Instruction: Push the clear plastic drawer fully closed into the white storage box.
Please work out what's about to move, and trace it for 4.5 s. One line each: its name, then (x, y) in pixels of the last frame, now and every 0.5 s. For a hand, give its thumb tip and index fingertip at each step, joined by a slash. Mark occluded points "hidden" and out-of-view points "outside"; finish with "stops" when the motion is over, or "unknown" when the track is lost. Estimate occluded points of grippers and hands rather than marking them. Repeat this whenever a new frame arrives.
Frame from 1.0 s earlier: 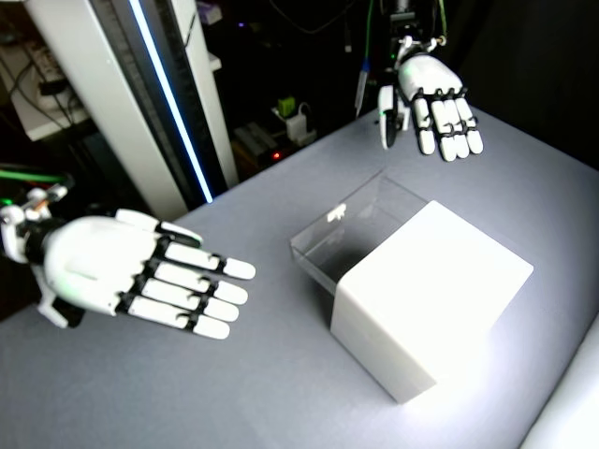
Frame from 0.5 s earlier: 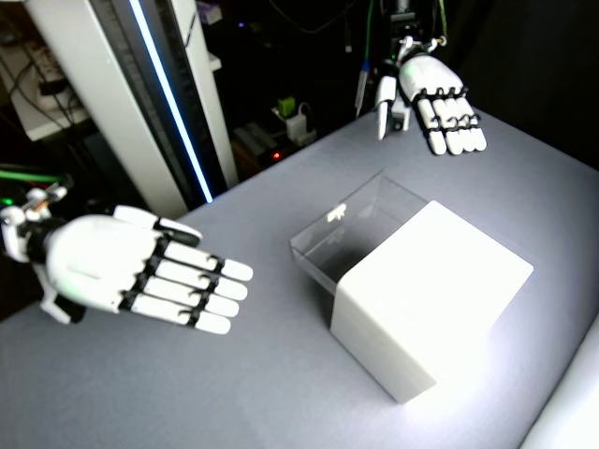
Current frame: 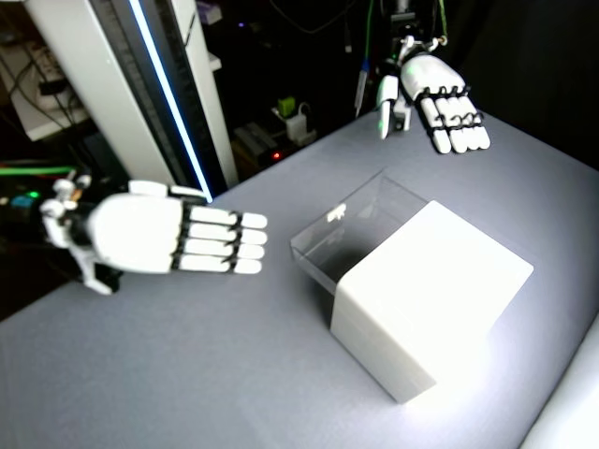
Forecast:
clear plastic drawer: (380, 254) (380, 254) (385, 258) (397, 268) (412, 279) (430, 294) stops
left robot hand: (207, 197)/(265, 222) (243, 183)/(303, 194) (264, 181)/(329, 188) (274, 184)/(346, 189) (287, 189)/(364, 193) (306, 195)/(384, 204) (298, 188)/(376, 198) (256, 164)/(335, 166) (217, 181)/(274, 195) (163, 237)/(189, 270)
right robot hand: (383, 137)/(445, 152) (397, 142)/(449, 147) (402, 142)/(450, 146) (404, 142)/(451, 146) (407, 142)/(452, 146) (413, 143)/(454, 145) (413, 143)/(455, 144) (413, 139)/(458, 140) (410, 132)/(462, 129) (398, 120)/(470, 113)

